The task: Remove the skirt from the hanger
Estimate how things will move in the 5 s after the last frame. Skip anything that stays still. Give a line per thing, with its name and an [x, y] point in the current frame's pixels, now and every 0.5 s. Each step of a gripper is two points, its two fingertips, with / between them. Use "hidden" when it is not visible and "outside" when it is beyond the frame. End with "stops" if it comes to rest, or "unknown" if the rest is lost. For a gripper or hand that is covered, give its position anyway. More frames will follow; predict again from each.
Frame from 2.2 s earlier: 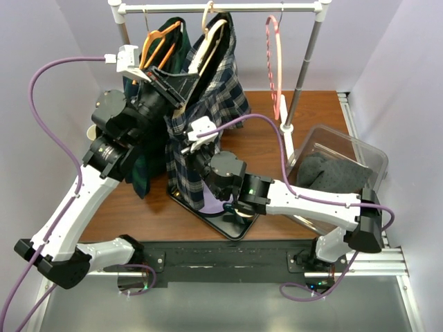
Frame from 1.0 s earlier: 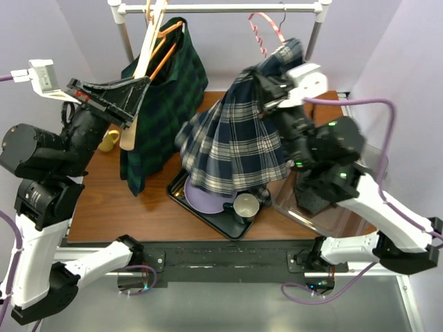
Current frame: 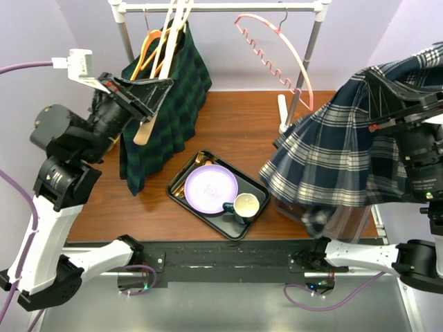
navy and white plaid skirt: [353, 142] [351, 145] [350, 149] [352, 153] [352, 157] [352, 157] [353, 150] [349, 145] [320, 174] [326, 181] [342, 182]
cream hanger: [163, 62] [171, 79] [178, 97] [195, 74] [203, 61] [205, 59] [206, 59] [208, 59] [218, 59] [217, 60] [214, 60]
robot's left gripper: [168, 78]/[170, 78] [162, 88]/[164, 88] [183, 106]/[184, 105] [199, 79]/[200, 78] [208, 64]/[209, 62] [204, 57]/[205, 56] [208, 69]/[217, 64] [187, 75]/[204, 72] [152, 92]/[177, 93] [137, 115]/[166, 117] [120, 121]/[150, 120]
robot's right gripper: [367, 67]/[368, 67] [385, 69]/[386, 69] [387, 71]/[388, 70] [385, 79]/[386, 79] [388, 85]/[389, 85] [388, 87]/[389, 87] [386, 75]/[387, 75] [409, 59]/[410, 59] [329, 125]/[329, 124] [347, 139]/[348, 139] [379, 129]/[379, 129]

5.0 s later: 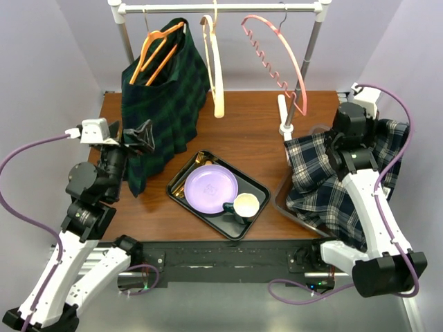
navy and white plaid skirt: [343, 181] [320, 191] [320, 190] [321, 190] [321, 190] [324, 190] [327, 190] stops
cream hanger: [214, 60] [223, 59] [218, 59] [217, 59] [220, 59] [215, 59] [212, 59] stops
robot's left gripper: [119, 121]/[150, 120] [118, 123]/[148, 121] [114, 124]/[145, 121] [114, 125]/[145, 122] [112, 126]/[143, 123] [112, 118]/[143, 114] [111, 86]/[144, 81] [116, 63]/[148, 64] [129, 62]/[156, 67] [140, 59]/[162, 66] [147, 60]/[161, 65]
robot's right gripper: [379, 128]/[379, 128] [324, 167]/[325, 167] [314, 169]/[325, 175] [305, 131]/[330, 138] [304, 168]/[310, 169] [322, 165]/[324, 166] [324, 170]/[335, 175] [332, 146]/[352, 156] [306, 149]/[320, 157] [320, 165]/[329, 171] [321, 152]/[343, 164]

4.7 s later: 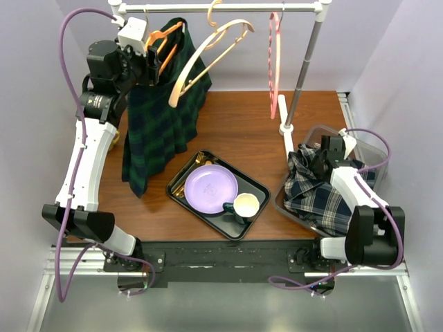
dark green plaid skirt: [163, 106] [166, 105] [168, 104] [170, 102] [166, 98] [162, 102] [158, 105] [153, 108] [147, 114] [143, 115] [140, 117]
orange hanger: [160, 50] [161, 50] [161, 49] [161, 45] [156, 42] [152, 45] [148, 47] [138, 53] [125, 64] [117, 71] [113, 75]
robot's left gripper: [144, 58]/[160, 63] [150, 63]/[163, 67] [153, 64]/[154, 64] [153, 60]/[154, 60] [149, 54]/[150, 54] [145, 58]/[145, 58] [140, 61]/[141, 61] [134, 65]/[135, 65] [124, 78]/[124, 78] [113, 80]/[114, 80] [109, 83]/[110, 83]
robot's right gripper: [318, 167]/[330, 174] [328, 132]/[352, 147] [323, 127]/[346, 140] [318, 124]/[342, 136] [288, 118]/[312, 123] [240, 132]/[263, 129] [159, 152]/[185, 139] [135, 144]/[163, 129] [123, 151]/[123, 151] [130, 149]/[130, 148] [133, 153]/[133, 153]

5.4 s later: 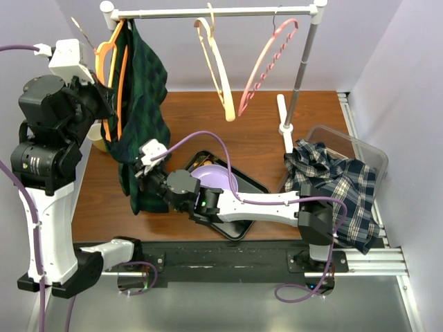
dark green plaid skirt: [138, 119] [139, 118] [142, 115] [144, 114] [146, 116] [148, 119] [148, 117] [139, 100] [144, 114] [147, 125] [142, 136]
orange hanger: [109, 78] [112, 82] [116, 82] [119, 83] [120, 87] [121, 93] [121, 94] [98, 89] [97, 105] [94, 123] [73, 134]
robot's left gripper: [109, 89]/[109, 88] [110, 94]/[111, 94] [119, 94]/[120, 94] [120, 98]/[121, 98] [122, 100]/[122, 100] [122, 112]/[123, 112] [121, 113]/[122, 113] [103, 116]/[104, 116] [100, 123]/[100, 123] [94, 124]/[94, 124] [79, 164]/[80, 164]
robot's right gripper: [129, 159]/[130, 159] [120, 170]/[121, 169] [130, 158]/[130, 158] [129, 162]/[129, 162] [131, 165]/[132, 165] [136, 173]/[136, 172] [135, 174]/[136, 174] [130, 174]/[130, 174] [127, 177]/[127, 176] [145, 169]/[146, 169] [136, 111]/[136, 110]

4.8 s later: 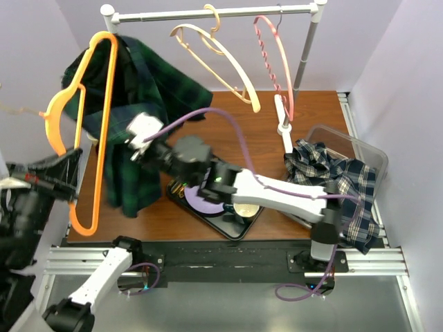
dark green plaid skirt: [135, 114] [154, 172] [312, 91] [337, 118] [346, 132] [349, 140] [330, 132] [316, 141] [319, 155] [344, 152] [328, 177]
cream hanger: [218, 62] [221, 62] [219, 61] [221, 61] [219, 63] [216, 65] [208, 61] [210, 65] [208, 62] [205, 67] [205, 65]
orange hanger: [80, 130] [61, 140] [106, 117] [136, 95] [149, 77] [154, 67] [157, 70] [158, 73] [159, 73] [157, 69] [155, 72]
pink hanger: [276, 64] [276, 64] [275, 64] [275, 64] [277, 63] [276, 62] [277, 59] [276, 64] [277, 48] [276, 57] [275, 59]
robot's left gripper: [78, 145]/[79, 145] [60, 169]/[61, 169] [99, 126]/[100, 126] [131, 95]/[131, 95] [146, 74]/[146, 74] [151, 62]/[152, 63] [153, 70]/[154, 70] [134, 76]/[163, 80] [110, 93]/[143, 95] [100, 123]/[132, 120] [96, 134]/[127, 129]
robot's right gripper: [122, 136]/[122, 136] [144, 93]/[144, 92] [357, 38]/[358, 37] [379, 42]/[380, 42] [382, 59]/[383, 59] [398, 68]/[399, 67] [369, 66]/[369, 66] [334, 74]/[335, 73] [343, 94]/[344, 94] [391, 85]/[391, 85] [316, 165]/[317, 165]

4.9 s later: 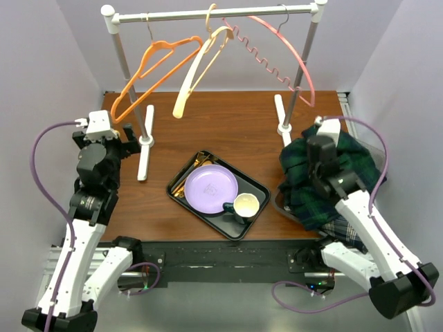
cream hanger: [204, 65] [207, 65] [209, 65] [210, 65] [207, 66] [211, 65] [210, 65] [211, 65] [214, 66] [218, 66] [218, 66]
robot's left gripper: [99, 134]/[130, 130] [94, 134]/[125, 127] [92, 136]/[123, 128] [94, 138]/[125, 131] [96, 138]/[127, 132] [99, 138]/[130, 132] [97, 140]/[128, 133] stops
robot's right gripper: [322, 152]/[322, 152] [313, 178]/[313, 179] [317, 159]/[334, 174] [336, 153]/[357, 172] [338, 131]/[341, 133] [317, 174]/[318, 175] [343, 147]/[350, 152] [337, 179]/[340, 182] [339, 166]/[347, 174] [334, 147]/[343, 155] [321, 167]/[329, 174]

